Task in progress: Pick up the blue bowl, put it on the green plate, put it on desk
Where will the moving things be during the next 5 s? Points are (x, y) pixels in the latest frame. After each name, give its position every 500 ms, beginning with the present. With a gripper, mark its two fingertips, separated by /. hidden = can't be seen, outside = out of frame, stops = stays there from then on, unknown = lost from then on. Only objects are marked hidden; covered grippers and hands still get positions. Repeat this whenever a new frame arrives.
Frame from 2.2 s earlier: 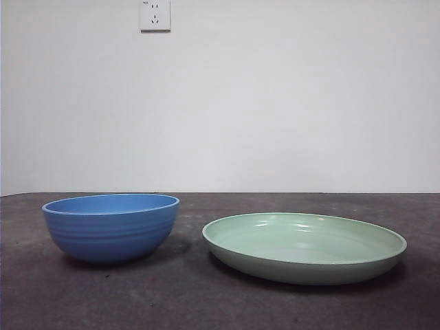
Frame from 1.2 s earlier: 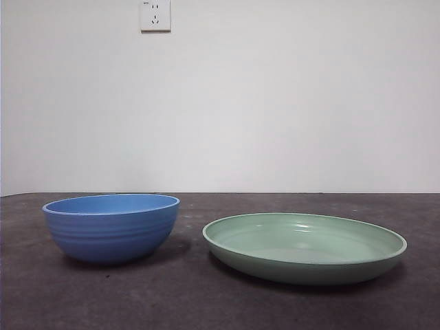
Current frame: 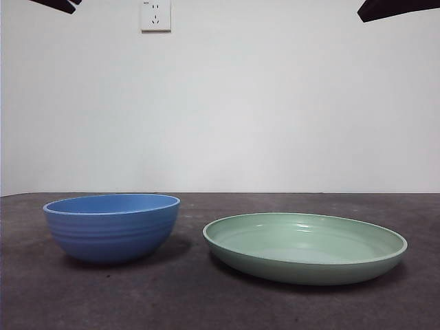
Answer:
blue bowl: (111, 228) (111, 228) (111, 228) (111, 228) (111, 228) (111, 228) (110, 227) (110, 218) (119, 189) (189, 154) (248, 180)
left gripper: (73, 12)/(79, 3) (57, 38)/(60, 35) (48, 62)/(72, 37) (27, 133)/(90, 79) (21, 203)/(93, 161) (28, 231)/(97, 194) (37, 235)/(83, 210) (47, 227)/(66, 217) (57, 195)/(73, 189) (132, 157)/(144, 151) (189, 178)/(200, 175)
right gripper: (358, 12)/(363, 21) (374, 39)/(377, 44) (378, 48)/(381, 52) (377, 49)/(380, 53) (376, 48)/(380, 53) (377, 50)/(381, 55) (379, 52)/(383, 57) (389, 56)/(393, 60) (410, 61)/(415, 66) outside outside

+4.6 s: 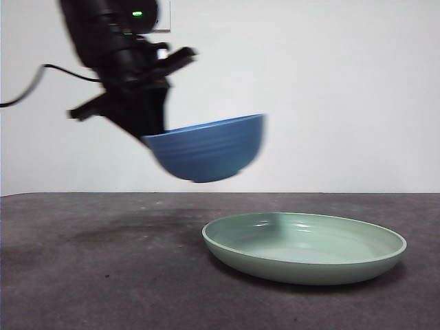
blue bowl: (206, 148) (261, 190) (305, 224) stops
left gripper: (151, 149)/(162, 144) (200, 186)/(211, 183) (239, 215)/(257, 211) (229, 189)/(281, 174) (218, 134)/(286, 105) outside outside outside outside outside outside
right gripper: outside outside outside outside outside outside outside (423, 120)/(439, 141) (403, 155)/(439, 177) (379, 200)/(437, 220) (372, 230)/(418, 243)

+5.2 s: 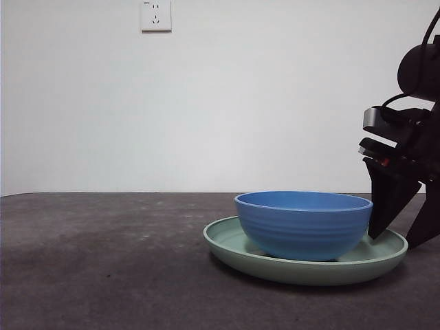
blue bowl: (303, 225) (300, 225) (274, 209) (226, 193) (195, 227) stops
green plate: (305, 248) (303, 249) (276, 234) (223, 215) (192, 252) stops
right gripper: (372, 238)/(408, 248) (370, 244)/(389, 242) (343, 221)/(357, 218) (298, 212)/(312, 210) (274, 245)/(289, 243) (255, 208)/(293, 239) (269, 113)/(335, 136) (319, 6)/(392, 34) outside outside outside

